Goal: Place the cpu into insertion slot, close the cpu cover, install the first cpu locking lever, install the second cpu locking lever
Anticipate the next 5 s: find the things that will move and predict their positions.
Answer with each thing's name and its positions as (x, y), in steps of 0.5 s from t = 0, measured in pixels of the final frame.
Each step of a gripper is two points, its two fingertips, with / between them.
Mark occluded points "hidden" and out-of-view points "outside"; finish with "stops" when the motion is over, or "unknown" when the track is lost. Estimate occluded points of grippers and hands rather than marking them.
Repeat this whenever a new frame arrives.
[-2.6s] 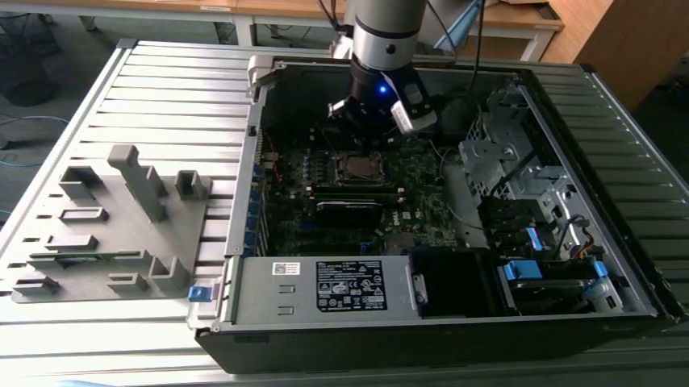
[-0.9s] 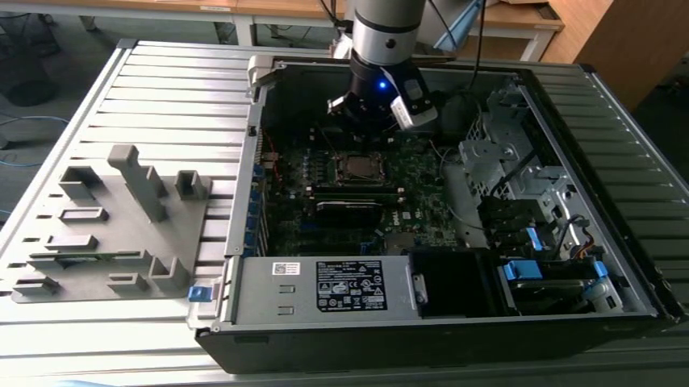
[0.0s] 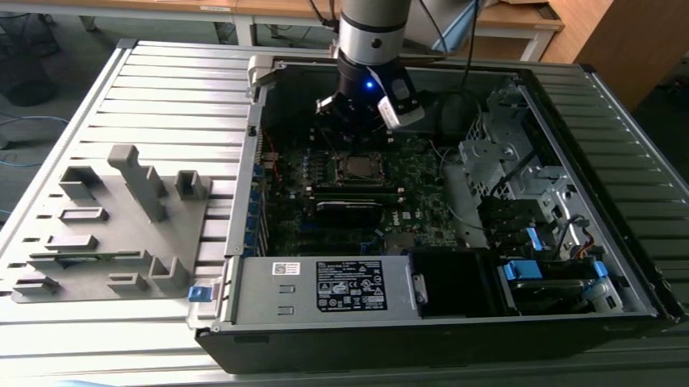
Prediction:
gripper: (358, 148)/(357, 148) (355, 148)/(355, 148) (355, 147)/(355, 147) (356, 143)/(356, 143) (356, 140)/(356, 140) (357, 137)/(356, 137) (354, 137)/(353, 137) (347, 137)/(346, 137) (339, 138)/(339, 138) (331, 138)/(330, 138) (324, 139)/(324, 139)

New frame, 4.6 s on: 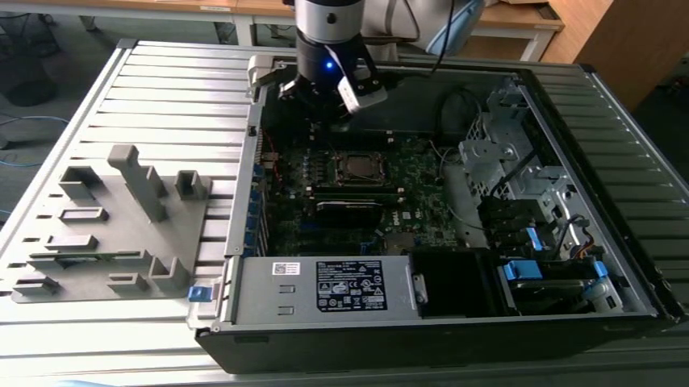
gripper: (329, 138)/(329, 138) (324, 139)/(323, 139) (323, 139)/(323, 139) (323, 137)/(322, 137) (319, 137)/(319, 137) (317, 136)/(317, 136) (317, 133)/(317, 133) stops

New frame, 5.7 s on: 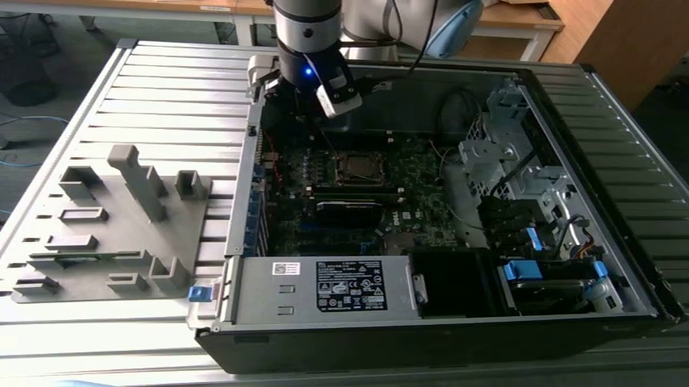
metal cpu locking lever: (327, 140) (327, 140) (330, 138) (335, 135) (341, 137) (347, 139) (353, 142) stops
gripper: (315, 128)/(314, 128) (317, 128)/(316, 128) (322, 128)/(322, 128) (331, 128)/(331, 128) (339, 128)/(338, 128) (341, 130)/(341, 130) (341, 130)/(341, 130) (345, 131)/(344, 131) (348, 133)/(348, 133) stops

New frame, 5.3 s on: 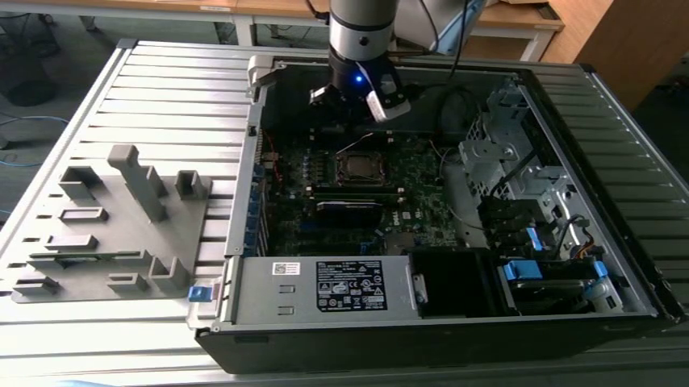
gripper: (351, 135)/(351, 135) (354, 135)/(354, 135) (356, 136)/(356, 136) (359, 136)/(359, 136) (360, 136)/(360, 136) stops

